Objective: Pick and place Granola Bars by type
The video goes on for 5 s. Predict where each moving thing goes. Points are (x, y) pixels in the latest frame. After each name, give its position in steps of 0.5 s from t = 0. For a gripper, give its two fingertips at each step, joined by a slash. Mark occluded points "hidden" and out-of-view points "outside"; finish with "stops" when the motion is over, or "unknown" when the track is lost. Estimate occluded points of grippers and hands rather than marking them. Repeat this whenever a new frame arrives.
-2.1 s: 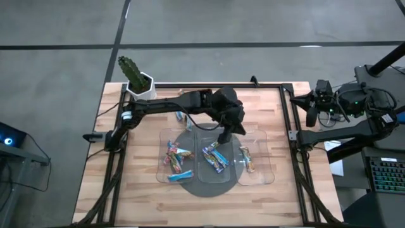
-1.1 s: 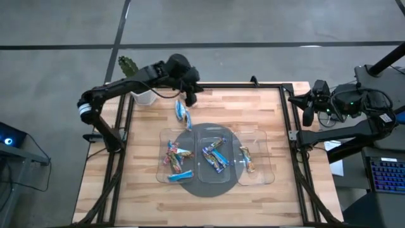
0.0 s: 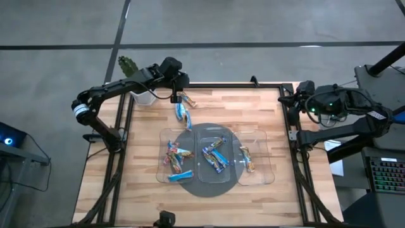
robot's left gripper: (187, 84)/(187, 84) (179, 91)/(179, 91) (176, 96)/(176, 96) (172, 93)/(172, 93) (168, 89)/(168, 89) stops
robot's right gripper: (278, 99)/(278, 99) (278, 98)/(278, 98) (276, 99)/(276, 99) (256, 97)/(256, 97) (223, 89)/(223, 89) (209, 75)/(209, 75) (194, 72)/(194, 72) (192, 81)/(195, 79) (190, 89)/(195, 83) (189, 94)/(195, 88) (188, 100)/(193, 94)

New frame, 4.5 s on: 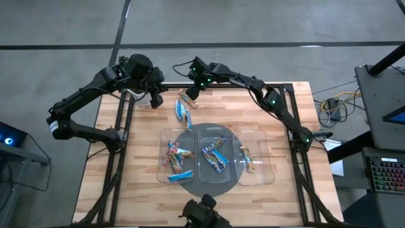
robot's right gripper: (189, 94)/(195, 88) (188, 100)/(193, 94) (190, 106)/(194, 101) (189, 105)/(194, 100) (188, 103)/(193, 98) stops

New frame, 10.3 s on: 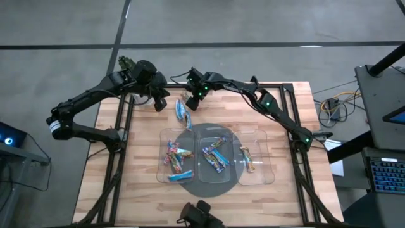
robot's left gripper: (169, 94)/(169, 94) (169, 94)/(169, 94) (169, 94)/(169, 94) (169, 94)/(169, 94) (171, 92)/(171, 92) (172, 86)/(172, 87) (172, 85)/(176, 92) (178, 82)/(180, 91) (182, 72)/(184, 81) (168, 60)/(173, 70) (162, 57)/(167, 66)
robot's right gripper: (189, 104)/(191, 102) (190, 103)/(192, 101) (190, 104)/(192, 101) (189, 103)/(190, 102) (192, 98)/(195, 94) (192, 90)/(195, 84) (204, 71)/(207, 63) (226, 66)/(228, 57) (229, 77)/(231, 68) (215, 78)/(217, 71) (192, 80)/(196, 77)

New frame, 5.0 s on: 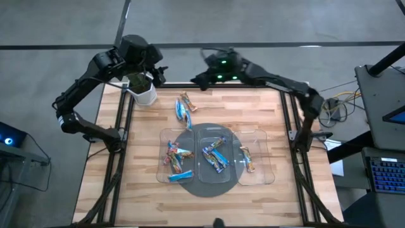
robot's right gripper: (192, 80)/(196, 77) (180, 95)/(186, 93) (182, 106)/(188, 104) (180, 108)/(186, 106) (180, 107)/(187, 105) (174, 108)/(181, 106) (164, 116)/(170, 114) (168, 112)/(174, 111) (177, 107)/(183, 106) (179, 108)/(186, 106) (176, 109)/(182, 107)

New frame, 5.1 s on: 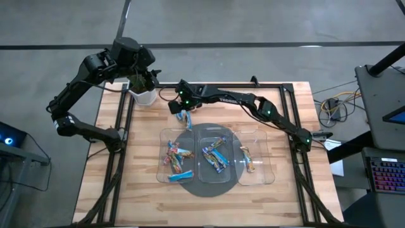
robot's right gripper: (174, 110)/(180, 109) (174, 113)/(180, 112) (172, 113)/(179, 112) (174, 114)/(181, 113) (177, 114)/(183, 113) (178, 114)/(185, 112) (176, 113)/(183, 111) (170, 120)/(177, 119) (169, 115)/(175, 114) (181, 109)/(188, 107) (182, 108)/(189, 106)

